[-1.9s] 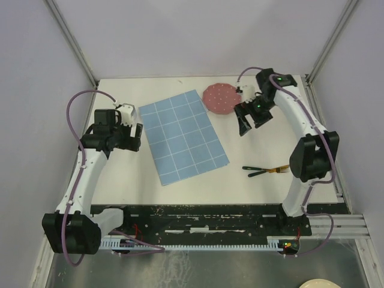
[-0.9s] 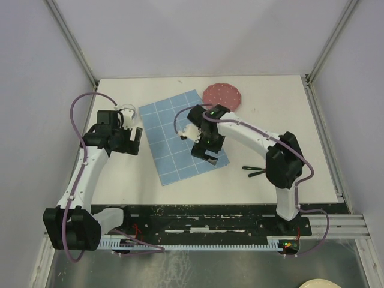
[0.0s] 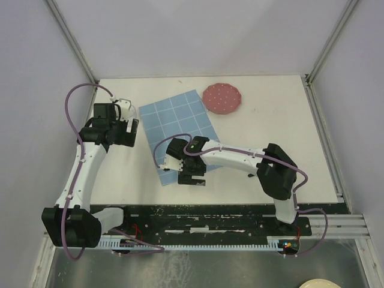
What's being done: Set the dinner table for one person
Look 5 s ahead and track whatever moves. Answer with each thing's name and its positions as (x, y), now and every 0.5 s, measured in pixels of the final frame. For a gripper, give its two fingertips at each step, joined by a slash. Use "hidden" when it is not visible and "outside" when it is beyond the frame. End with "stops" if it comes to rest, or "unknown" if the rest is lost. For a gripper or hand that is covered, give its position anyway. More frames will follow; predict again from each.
blue checked placemat: (184, 137) (184, 137) (184, 137) (184, 136) (184, 136) (185, 136) (182, 123) (183, 114) (191, 116) (200, 127) (198, 134)
robot's left gripper: (111, 135)/(132, 140) (107, 135)/(129, 139) (102, 135)/(125, 140) (96, 130)/(119, 135) (94, 130)/(117, 136) (96, 130)/(119, 135) (98, 135)/(121, 141) (101, 136)/(123, 142) (106, 131)/(127, 138) (114, 127)/(134, 135) (109, 125)/(130, 133)
robot's right gripper: (202, 181)/(202, 162) (192, 181)/(192, 163) (189, 180)/(190, 163) (189, 180)/(191, 163) (189, 168)/(189, 168) (191, 168)/(191, 168) (191, 140)/(191, 140) (190, 108)/(190, 108) (206, 78)/(206, 78) (208, 70)/(208, 70) (184, 86)/(184, 86)

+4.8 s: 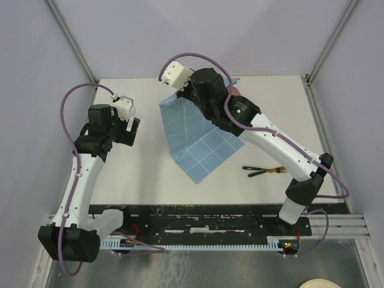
blue checked placemat: (201, 132) (193, 136) (192, 131) (188, 131) (185, 134) (185, 137) (184, 136) (183, 136) (174, 132) stops
robot's left gripper: (112, 126)/(133, 134) (103, 126)/(125, 135) (100, 131)/(122, 140) (99, 132)/(121, 141) (93, 136)/(116, 145) (92, 136)/(115, 146) (92, 136)/(114, 147) (88, 141)/(111, 151) (89, 144)/(112, 154) (94, 141)/(116, 152) (95, 137)/(117, 148)
robot's right gripper: (194, 78)/(194, 78) (176, 89)/(176, 89) (174, 72)/(174, 72) (166, 72)/(166, 72) (162, 81)/(162, 81) (159, 94)/(159, 94) (149, 79)/(149, 79) (148, 84)/(148, 84) (149, 85)/(158, 74) (196, 84)/(196, 84) (195, 132)/(195, 132)

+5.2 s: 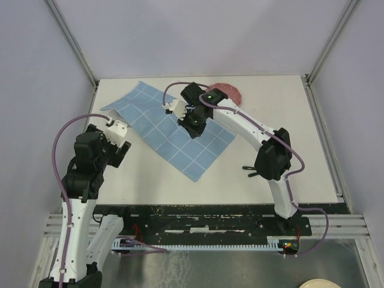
robot's left gripper: (94, 139)/(116, 149) (88, 142)/(112, 152) (88, 141)/(111, 151) (88, 140)/(111, 150) (88, 139)/(112, 149) (92, 135)/(115, 146) (93, 131)/(116, 142) (93, 130)/(116, 140) (85, 134)/(108, 142) (84, 137)/(108, 145) (82, 142)/(106, 150)
robot's right gripper: (192, 137)/(192, 137) (192, 145)/(192, 145) (194, 149)/(194, 149) (198, 151)/(198, 151) (211, 152)/(211, 152) (223, 152)/(223, 152) (227, 140)/(227, 140) (219, 137)/(221, 132) (190, 150)/(191, 144) (176, 152)/(178, 142) (166, 156)/(168, 147)

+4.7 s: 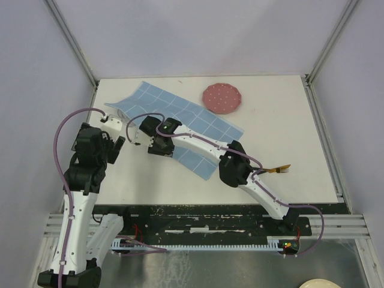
blue checked placemat: (179, 128) (179, 128) (180, 129) (191, 133) (198, 130) (203, 131) stops
red dotted plate: (222, 98) (222, 98) (222, 98) (223, 97) (226, 92) stops
clear drinking glass: (128, 115) (128, 115) (128, 117) (130, 132) (133, 139) (134, 142) stops
gold fork with dark handle: (266, 169) (266, 169) (266, 169) (266, 169) (274, 171) (283, 170) (287, 169) stops
robot's left gripper: (83, 140)/(107, 147) (79, 142)/(104, 149) (77, 141)/(102, 149) (82, 138)/(106, 146) (87, 131)/(111, 140) (87, 132)/(111, 141) (90, 130)/(113, 139) (97, 135)/(118, 143) (99, 128)/(121, 133) (104, 133)/(125, 138) (112, 136)/(131, 139)
robot's right gripper: (170, 153)/(171, 144) (166, 155)/(167, 145) (168, 150)/(168, 150) (191, 158)/(191, 158) (206, 152)/(206, 152) (219, 156)/(219, 156) (225, 156)/(227, 151) (236, 130)/(242, 121) (247, 128)/(253, 120) (251, 127)/(257, 120) (252, 126)/(258, 120)

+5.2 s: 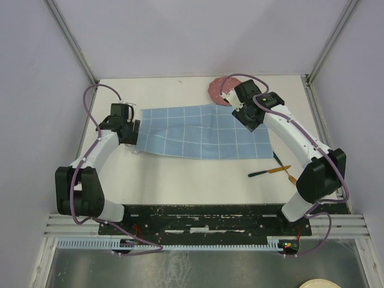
clear drinking glass: (136, 143) (131, 143) (127, 143) (123, 143) (110, 147) (106, 148) stops
robot's left gripper: (116, 138)/(132, 141) (123, 141)/(131, 142) (126, 138)/(126, 138) (114, 140)/(114, 140) (100, 144)/(100, 144) (92, 145)/(102, 145) (86, 140)/(101, 140) (84, 117)/(100, 117) (83, 129)/(99, 130) (84, 144)/(100, 145) (80, 144)/(96, 145)
robot's right gripper: (253, 126)/(259, 120) (254, 126)/(260, 120) (255, 128)/(260, 122) (255, 130)/(260, 124) (254, 130)/(259, 125) (253, 132)/(258, 126) (254, 136)/(259, 131) (245, 142)/(250, 136) (187, 149)/(189, 140) (157, 163)/(158, 151) (143, 165)/(143, 152)

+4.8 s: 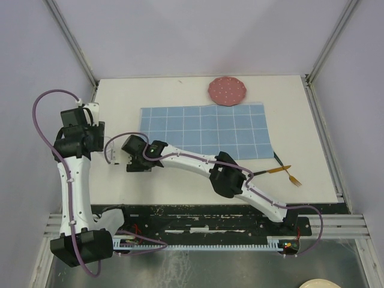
blue checked placemat: (203, 133) (203, 133) (205, 133) (211, 132) (216, 138) (211, 146) (206, 154) (209, 157) (212, 159) (214, 156) (214, 151)
robot's left gripper: (81, 143)/(97, 144) (81, 146)/(97, 146) (80, 144)/(95, 144) (81, 141)/(96, 141) (86, 133)/(100, 133) (88, 124)/(102, 124) (91, 123)/(104, 123) (92, 115)/(105, 115) (98, 114)/(110, 114) stops
robot's right gripper: (144, 164)/(144, 151) (141, 163)/(141, 152) (143, 157)/(143, 157) (150, 158)/(150, 158) (145, 157)/(145, 157) (150, 161)/(150, 161) (172, 142)/(172, 142) (204, 131)/(204, 131) (229, 143)/(229, 143) (238, 148)/(238, 148) (227, 107)/(227, 107)

